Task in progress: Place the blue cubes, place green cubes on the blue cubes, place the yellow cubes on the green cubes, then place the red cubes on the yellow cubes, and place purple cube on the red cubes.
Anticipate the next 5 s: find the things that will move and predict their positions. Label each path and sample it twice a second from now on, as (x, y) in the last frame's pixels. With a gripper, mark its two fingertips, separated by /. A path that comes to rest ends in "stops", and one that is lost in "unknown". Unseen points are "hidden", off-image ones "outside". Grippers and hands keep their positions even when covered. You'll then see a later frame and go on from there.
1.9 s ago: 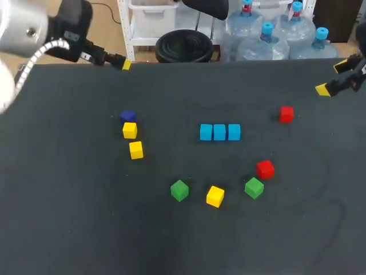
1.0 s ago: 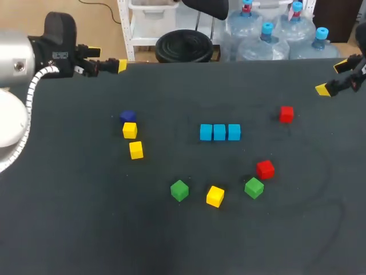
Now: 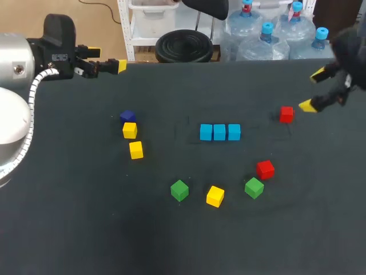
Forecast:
green cube: (254, 188) (254, 188) (254, 188) (254, 188) (254, 188) (254, 188) (254, 188) (253, 184) (251, 161) (247, 142) (239, 130)
robot's right gripper: (304, 106)/(314, 81) (280, 140)/(275, 107) (258, 169)/(240, 140) (272, 190)/(252, 162) (273, 203)/(251, 173) (265, 205)/(244, 176) (259, 197)/(248, 182) (256, 191)/(250, 181) (263, 159)/(259, 148) (240, 146)/(238, 136) (238, 127)/(237, 118)

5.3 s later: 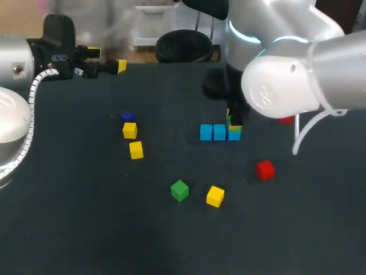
robot's right gripper: (234, 127)/(232, 118) (230, 124)/(228, 115) (227, 127)/(226, 119) (228, 129)/(227, 121) (228, 132)/(227, 119) (229, 132)/(227, 113) (229, 127)/(228, 119) (230, 127)/(229, 119) (229, 129)/(228, 121) (228, 129)/(228, 119) (227, 124)/(228, 101)

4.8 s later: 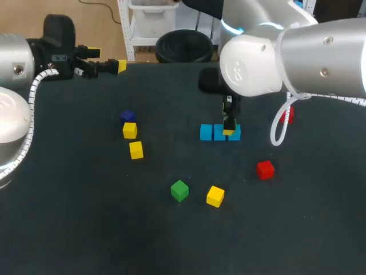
robot's left gripper: (100, 53)/(123, 64) (100, 53)/(123, 64) (100, 53)/(123, 64) (100, 53)/(123, 64) (100, 53)/(123, 64) (96, 42)/(118, 58) (145, 73)/(161, 101) (163, 123)/(169, 152) (158, 160)/(158, 185) (169, 149)/(163, 176) (164, 164)/(169, 195)
robot's right gripper: (228, 133)/(227, 114) (239, 97)/(245, 75) (272, 72)/(282, 48) (321, 54)/(340, 32) (327, 61)/(347, 37) stops

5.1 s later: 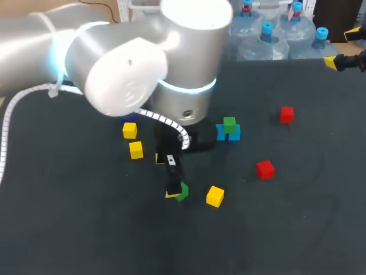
green cube: (180, 190) (180, 190) (180, 190) (180, 189) (180, 182) (181, 171) (188, 146) (196, 120) (203, 117) (209, 119) (212, 120)
robot's left gripper: (161, 163)/(170, 194) (167, 162)/(184, 189) (165, 168)/(182, 194) (172, 173)/(190, 197) (173, 179)/(183, 192) (178, 163)/(182, 172) (188, 131)/(186, 141) (198, 111)/(196, 119) (205, 112)/(205, 119) (212, 113)/(211, 120) (215, 114)/(214, 121)

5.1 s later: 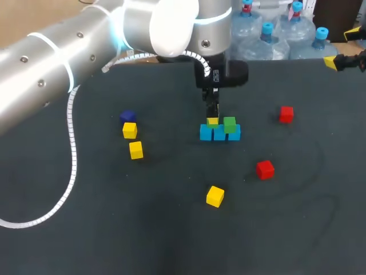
robot's left gripper: (215, 114)/(214, 121) (214, 117)/(213, 125) (214, 119)/(214, 126) (213, 119)/(213, 129) (213, 114)/(213, 133) (213, 117)/(212, 129) (212, 118)/(212, 127) (212, 119)/(212, 126) (213, 117)/(213, 128) (210, 97)/(211, 118) (186, 101)/(189, 122)

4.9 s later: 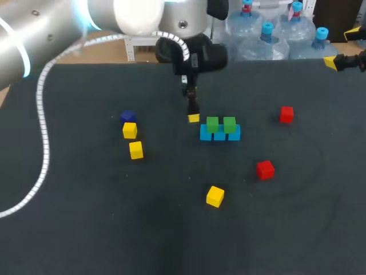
yellow cube: (136, 150) (136, 150) (136, 150) (136, 150) (136, 150) (136, 150) (152, 131) (187, 111) (218, 103) (226, 105) (226, 108)
robot's left gripper: (193, 98)/(195, 119) (158, 119)/(168, 139) (140, 138)/(147, 163) (129, 138)/(133, 166) (135, 137)/(137, 163) (137, 147)/(137, 161) (148, 133)/(148, 142) (193, 103)/(192, 111) (222, 102)/(222, 109) (228, 103)/(229, 110) (228, 109)/(228, 116)

